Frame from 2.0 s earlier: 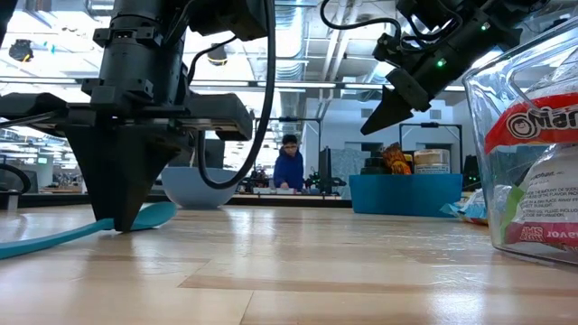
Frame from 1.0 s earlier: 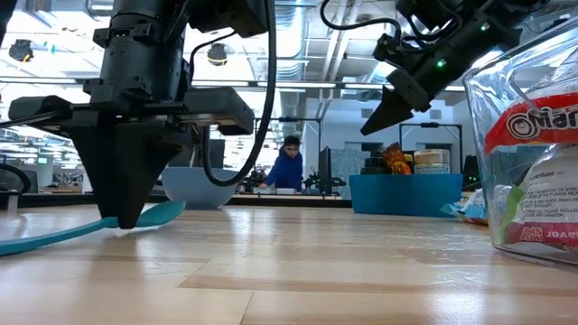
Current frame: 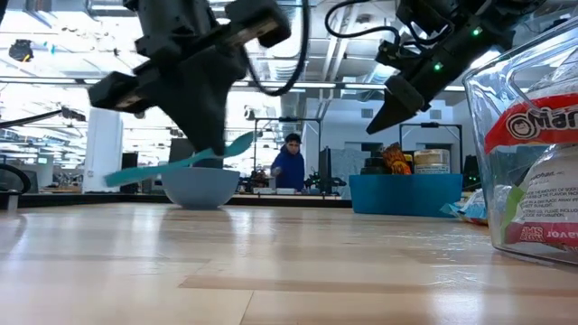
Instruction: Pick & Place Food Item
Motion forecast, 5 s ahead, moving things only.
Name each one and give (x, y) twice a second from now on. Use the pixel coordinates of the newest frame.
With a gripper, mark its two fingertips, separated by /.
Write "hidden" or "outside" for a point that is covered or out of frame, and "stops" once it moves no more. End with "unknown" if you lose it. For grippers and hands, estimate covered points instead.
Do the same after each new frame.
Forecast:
teal serving spoon: (181, 163) (204, 118) (227, 72) (193, 46) (123, 31) (52, 17) (31, 43) (22, 79) (15, 96) (9, 100) hidden
robot's left gripper: (212, 159)/(217, 158) (243, 135)/(248, 131) (265, 87)/(269, 82) outside outside outside outside outside outside outside outside

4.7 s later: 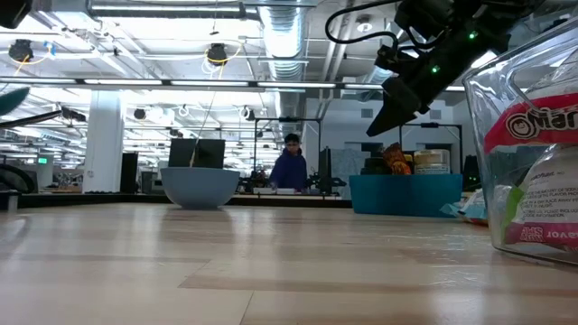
robot's left gripper: outside outside outside outside outside outside (113, 4)/outside outside (292, 8)/(296, 1) (318, 18)/(321, 13) (313, 12)/(315, 7)

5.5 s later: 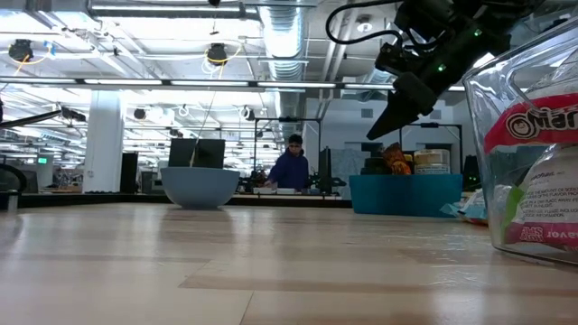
robot's left gripper: outside outside outside outside outside outside outside outside (184, 6)/(184, 2) (181, 33)/(182, 31) (173, 38)/(173, 35)
robot's right gripper: (368, 139)/(369, 138) (366, 136)/(366, 136) (342, 90)/(342, 90) (354, 15)/(354, 15) (408, 23)/(408, 23) (456, 120)/(456, 120) (481, 156)/(481, 156) (490, 148)/(490, 148) (506, 157)/(506, 157) (519, 174)/(519, 174) (506, 189)/(506, 189)

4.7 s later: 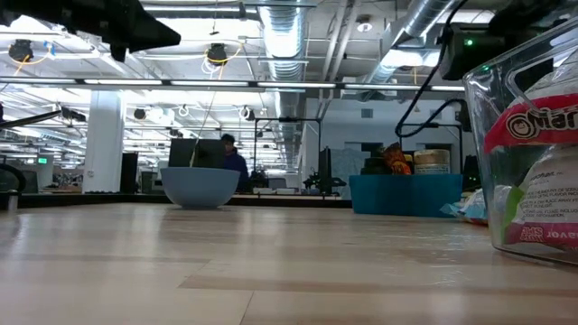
light blue ramen packet: (490, 208) (482, 208) (475, 208) (470, 208) (470, 208) (470, 208) (457, 207) (438, 207) stops
robot's left gripper: (180, 39)/(181, 37) (167, 37)/(168, 34) (168, 47)/(168, 44) stops
robot's right gripper: (523, 186)/(523, 186) (499, 194)/(499, 194) (474, 197)/(474, 197) (451, 197)/(451, 197) (484, 171)/(484, 171) (546, 172)/(546, 172) (545, 203)/(545, 203) (469, 189)/(469, 189) (467, 178)/(467, 178) (493, 164)/(493, 164) (518, 173)/(518, 173)

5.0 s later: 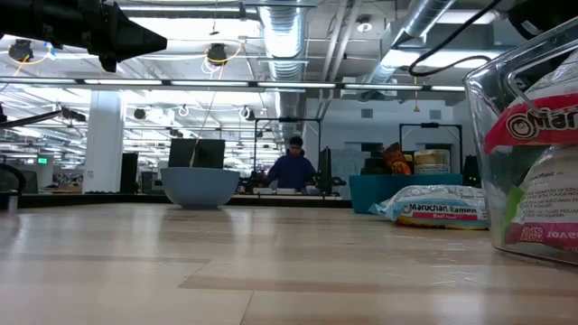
light blue ramen packet: (437, 208) (437, 208) (437, 208) (435, 208) (434, 208) (434, 207) (429, 205) (419, 206) (414, 205) (409, 204) (404, 192)
robot's right gripper: (518, 173)/(518, 173) (518, 177)/(518, 177) (517, 181)/(520, 182) (498, 196)/(517, 203) (490, 187)/(510, 197) (495, 191)/(516, 200) (488, 216)/(510, 226) (471, 209)/(488, 217) (467, 211)/(470, 212) (461, 210)/(461, 210) (442, 191)/(442, 191)

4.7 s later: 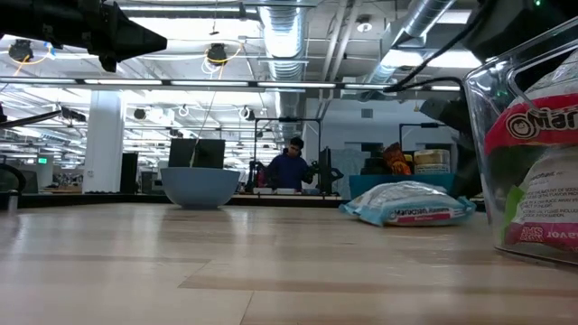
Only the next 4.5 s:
light blue ramen packet: (407, 204) (401, 184) (395, 164) (389, 144) (386, 88) (417, 27) hidden hidden hidden hidden
robot's right gripper: (455, 204)/(455, 204) (433, 179)/(433, 179) (412, 133)/(412, 133) (396, 97)/(396, 97) (390, 44)/(390, 44) outside outside outside outside outside

